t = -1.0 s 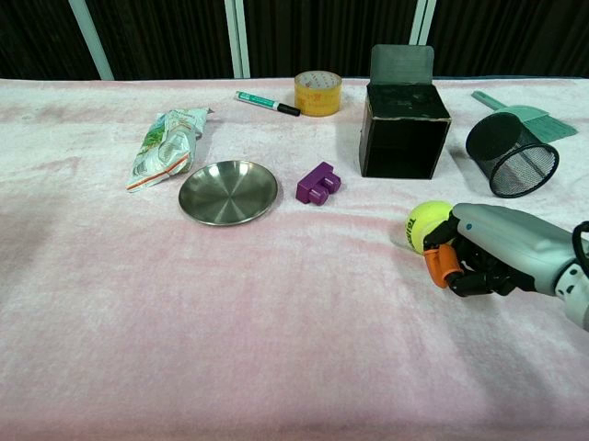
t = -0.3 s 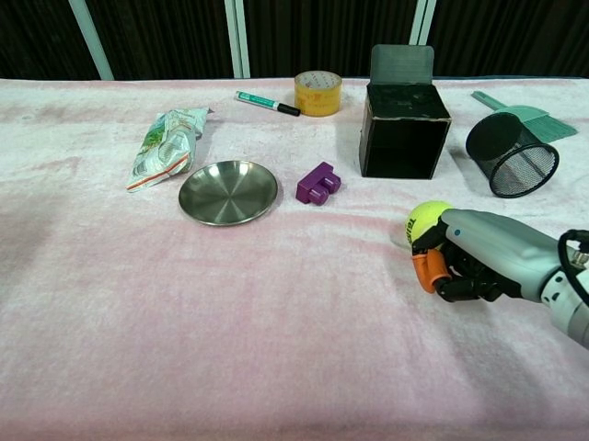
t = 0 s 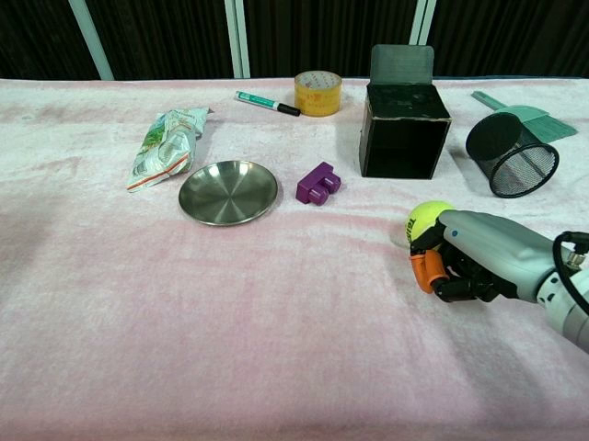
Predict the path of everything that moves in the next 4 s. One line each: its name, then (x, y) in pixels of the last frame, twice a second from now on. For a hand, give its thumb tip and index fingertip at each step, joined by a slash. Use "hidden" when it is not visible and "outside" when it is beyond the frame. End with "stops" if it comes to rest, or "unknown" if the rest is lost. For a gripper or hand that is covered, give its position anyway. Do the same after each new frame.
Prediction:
yellow tennis ball: (433, 228) (433, 228) (419, 214) (398, 183) (396, 155) hidden hidden (406, 138) (407, 139)
robot hand: (432, 253)/(428, 290) (428, 259)/(425, 296) (400, 247)/(398, 281) (385, 213)/(379, 243) (387, 175)/(381, 202) (394, 150)/(386, 175) (403, 156)/(395, 184) (480, 149)/(462, 152) (583, 140)/(552, 102)

